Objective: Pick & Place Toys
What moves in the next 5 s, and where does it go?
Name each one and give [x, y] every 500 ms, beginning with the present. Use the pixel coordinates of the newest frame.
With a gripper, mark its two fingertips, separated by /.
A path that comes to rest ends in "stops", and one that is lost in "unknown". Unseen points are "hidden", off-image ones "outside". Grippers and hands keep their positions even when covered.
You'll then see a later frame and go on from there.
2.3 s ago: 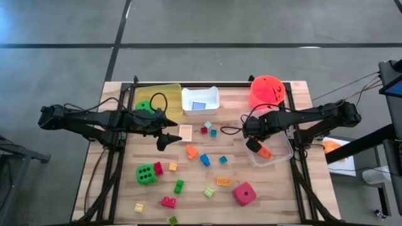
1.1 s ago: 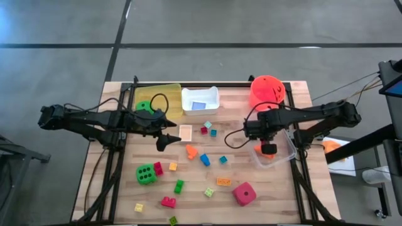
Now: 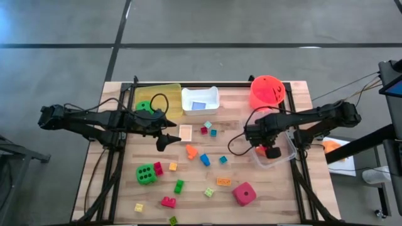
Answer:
robot's left gripper: [177, 126]/[180, 139] [177, 126]/[180, 139] [177, 126]/[180, 139] [177, 126]/[180, 139] [177, 126]/[180, 139] [177, 126]/[180, 139] [176, 126]/[180, 139] [172, 130]/[178, 141] [165, 133]/[171, 144] [161, 139]/[166, 152] [161, 138]/[165, 151]
robot's right gripper: [265, 143]/[265, 143] [266, 144]/[266, 144] [266, 145]/[266, 145] [266, 147]/[265, 144] [268, 149]/[267, 140] [265, 147]/[265, 138] [259, 149]/[262, 139] [238, 145]/[241, 135] [227, 155]/[227, 144] [225, 163]/[220, 154] [225, 165]/[220, 158]

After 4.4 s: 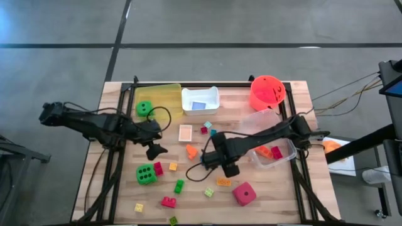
robot's left gripper: [162, 138]/[166, 151] [161, 138]/[165, 151] [161, 138]/[165, 151] [161, 138]/[165, 151] [161, 138]/[165, 151] [161, 138]/[165, 151] [164, 133]/[168, 147] [165, 123]/[171, 138] stops
robot's right gripper: [224, 160]/[220, 151] [225, 165]/[219, 157] [226, 163]/[223, 158] [228, 163]/[223, 157] [227, 162]/[224, 159] [226, 162]/[224, 158] [228, 147]/[228, 141] [255, 132]/[256, 128] [266, 135]/[266, 131] [263, 143]/[261, 138] [264, 143]/[263, 139]

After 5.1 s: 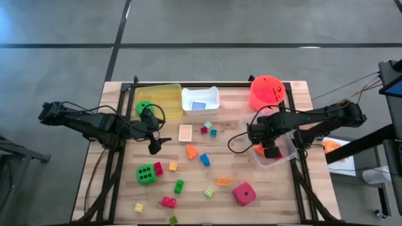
robot's right gripper: [264, 144]/[263, 139] [263, 141]/[263, 137] [261, 136]/[262, 132] [261, 136]/[261, 132] [259, 134]/[260, 130] [261, 141]/[261, 136] [262, 146]/[262, 142] [264, 147]/[263, 143] stops

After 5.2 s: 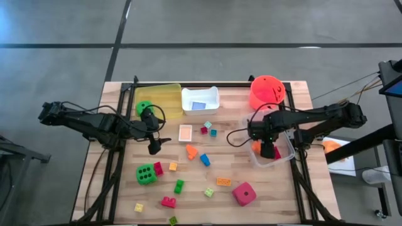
robot's left gripper: [166, 122]/[171, 138] [166, 122]/[171, 138] [166, 122]/[171, 138] [159, 122]/[165, 137] [153, 121]/[159, 136] [150, 122]/[156, 136] stops
robot's right gripper: [264, 148]/[265, 141] [262, 144]/[264, 137] [241, 137]/[244, 130] [223, 143]/[227, 136] [213, 151]/[218, 144] [206, 157]/[210, 151] [203, 162]/[207, 156] stops

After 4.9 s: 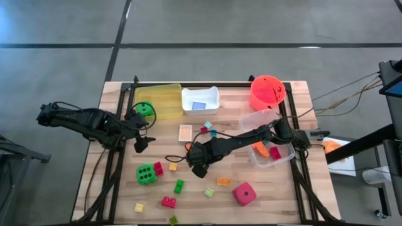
robot's right gripper: [203, 162]/[207, 155] [203, 158]/[208, 152] [202, 159]/[207, 153] [201, 160]/[206, 152] [200, 163]/[209, 150] [200, 163]/[210, 151] [202, 163]/[211, 153] [204, 159]/[207, 155] [206, 160]/[208, 156] [209, 155]/[212, 151] [223, 146]/[226, 141]

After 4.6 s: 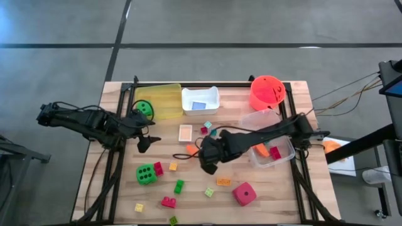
blue block: hidden hidden [252, 132] hidden hidden hidden hidden hidden hidden hidden [258, 143]
robot's right gripper: [211, 153]/[214, 149] [227, 144]/[231, 140] [250, 137]/[255, 134] [262, 145]/[264, 140] [263, 148]/[265, 143] [264, 147]/[265, 143] [261, 145]/[262, 140] [259, 144]/[260, 139] [258, 142]/[259, 138] [259, 144]/[260, 140] [258, 148]/[260, 140]

